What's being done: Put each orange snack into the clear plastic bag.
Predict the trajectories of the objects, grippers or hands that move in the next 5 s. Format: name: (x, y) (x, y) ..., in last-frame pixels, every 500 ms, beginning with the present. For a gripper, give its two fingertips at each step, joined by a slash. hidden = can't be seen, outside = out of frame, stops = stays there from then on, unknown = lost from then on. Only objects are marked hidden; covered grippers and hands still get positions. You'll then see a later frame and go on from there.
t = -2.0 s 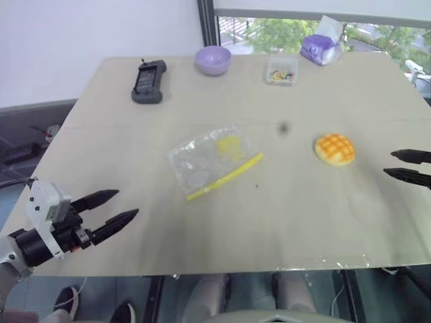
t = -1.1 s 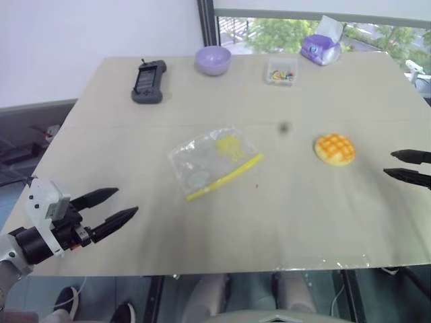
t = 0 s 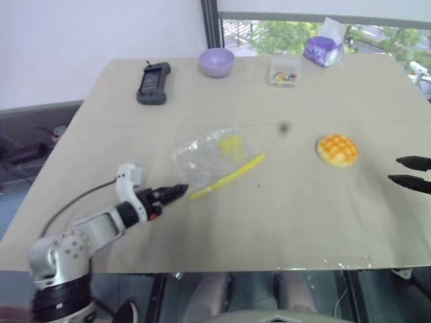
clear plastic bag with yellow zipper: (218, 161) (224, 163) (224, 163) (234, 160) (247, 143) (245, 135) (243, 133) (242, 133) (241, 134) (240, 134) (237, 133)
round orange waffle-patterned bun: (337, 150) (342, 154) (342, 154) (348, 156) (343, 152) (340, 151) (337, 150) stops
left gripper: (185, 185)/(189, 186) (200, 165)/(197, 170) (195, 170)/(194, 172) (203, 172)/(203, 174) (229, 147)/(229, 149) (233, 131)/(233, 133) (234, 132)/(234, 134) (233, 132)/(233, 134) (232, 134)/(232, 136) (231, 134)/(231, 136) (228, 135)/(228, 137)
right gripper: (395, 159)/(388, 176) (374, 162)/(370, 181) (372, 166)/(369, 186) (372, 165)/(369, 186) (335, 162)/(329, 182) (293, 146)/(284, 163) (281, 132)/(273, 146) (273, 138)/(271, 143) (271, 133)/(266, 151) (270, 126)/(265, 150) (269, 126)/(271, 136)

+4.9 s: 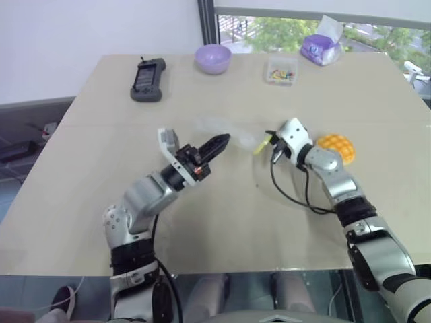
clear plastic bag with yellow zipper: (236, 133) (242, 133) (240, 133) (228, 137) (223, 137) (218, 139) (216, 138) (216, 135) (227, 133) (244, 133) (250, 137)
left gripper: (230, 134)/(230, 136) (224, 137)/(224, 139) (223, 138)/(223, 140) (223, 138)/(223, 140) (221, 137)/(221, 139) (223, 139)/(223, 141) (222, 140)/(222, 142) (221, 141)/(221, 143) (221, 141)/(221, 143) (222, 141)/(222, 143) (229, 144)/(229, 146)
right gripper: (265, 131)/(269, 139) (284, 108)/(281, 124) (278, 110)/(274, 127) (263, 124)/(261, 139) (257, 127)/(257, 131) (253, 121)/(251, 138) (244, 121)/(247, 137) (241, 123)/(244, 128) (251, 122)/(253, 125) (268, 120)/(269, 123) (280, 114)/(274, 130)

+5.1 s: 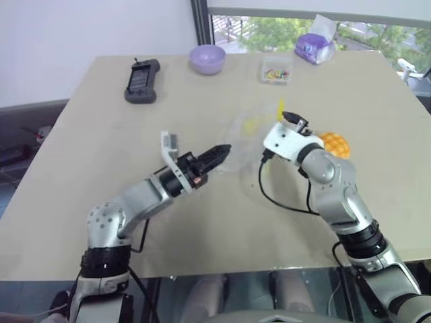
clear plastic bag with yellow zipper: (251, 138) (246, 139) (242, 139) (241, 138) (236, 139) (233, 150) (230, 159) (228, 158) (237, 142) (241, 131) (240, 125)
left gripper: (231, 145)/(230, 147) (238, 157)/(234, 166) (242, 165)/(238, 179) (251, 157)/(246, 173) (243, 159)/(240, 168) (232, 167)/(231, 172) (224, 175)/(224, 177) (217, 174)/(217, 176) (206, 162)/(205, 165) (210, 140)/(218, 148) (218, 137)/(225, 149)
right gripper: (282, 112)/(275, 132) (279, 109)/(271, 130) (277, 107)/(269, 129) (275, 105)/(267, 128) (275, 104)/(267, 128) (266, 120)/(265, 146) (260, 135)/(267, 157) (261, 145)/(267, 153) (270, 129)/(271, 134) (264, 127)/(263, 131) (260, 121)/(260, 125)

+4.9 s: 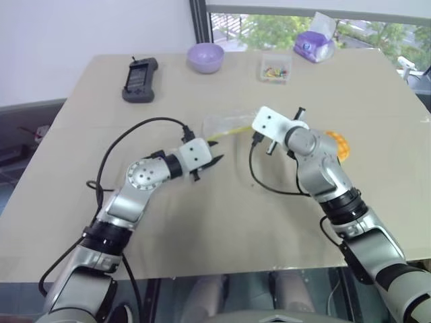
clear plastic bag with yellow zipper: (239, 127) (242, 119) (242, 123) (243, 123) (244, 123) (243, 124) (246, 125) (249, 126) (251, 125) (250, 125) (246, 125)
left gripper: (218, 142)/(224, 155) (218, 116)/(226, 128) (222, 127)/(230, 138) (223, 130)/(229, 139) (226, 132)/(228, 136) (228, 133)/(229, 135) (231, 133)/(232, 135) (234, 133)/(236, 135) (235, 134)/(237, 136) stops
right gripper: (260, 121)/(259, 125) (261, 120)/(261, 124) (261, 122)/(261, 125) (260, 122)/(260, 125) (260, 121)/(258, 126) (260, 116)/(254, 128) (262, 116)/(254, 128) (265, 117)/(254, 128) (261, 118)/(250, 131) (262, 121)/(253, 132) (258, 130)/(249, 138)

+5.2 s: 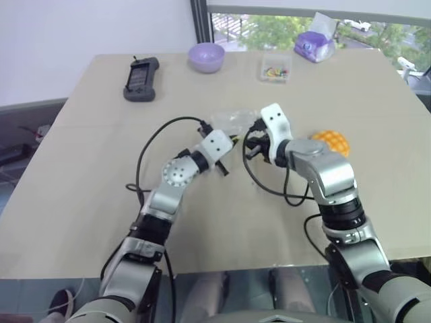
clear plastic bag with yellow zipper: (244, 125) (248, 124) (254, 117) (255, 118) (258, 126) (259, 130) (257, 129) (258, 125) (265, 120) (264, 124) (264, 128)
right gripper: (255, 136)/(245, 142) (266, 131)/(259, 135) (265, 103)/(264, 106) (252, 106)/(248, 111) (278, 108)/(260, 122) (280, 106)/(260, 133) (273, 103)/(255, 133) (284, 109)/(269, 130) (306, 111)/(294, 114) (318, 110)/(300, 123) (329, 108)/(306, 133)

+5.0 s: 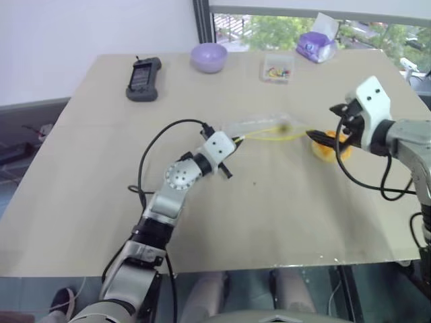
clear plastic bag with yellow zipper: (264, 128) (265, 129) (266, 128) (266, 128) (267, 129) (267, 131) (265, 129) (264, 127) (259, 123) (255, 124) (253, 126)
round orange waffle-patterned bun: (331, 146) hidden hidden (330, 146) (330, 147) (334, 147) (339, 112) (294, 140) (286, 138) (273, 133) (267, 127)
left gripper: (241, 136)/(244, 139) (241, 136)/(244, 138) (242, 135)/(245, 137) (242, 135)/(245, 137) (242, 135)/(245, 137) (241, 135)/(244, 137) (242, 135)/(244, 138) (243, 136)/(245, 138) (247, 137)/(249, 139) (255, 138)/(257, 140) (259, 139)/(262, 141)
right gripper: (329, 108)/(306, 133) (327, 124)/(302, 145) (323, 131)/(301, 148) (328, 136)/(315, 143) (326, 143)/(318, 146) (333, 145)/(329, 149) (341, 116)/(337, 121) (306, 137)/(298, 148) (297, 135)/(291, 145) (285, 131)/(278, 140) (278, 126)/(271, 133)

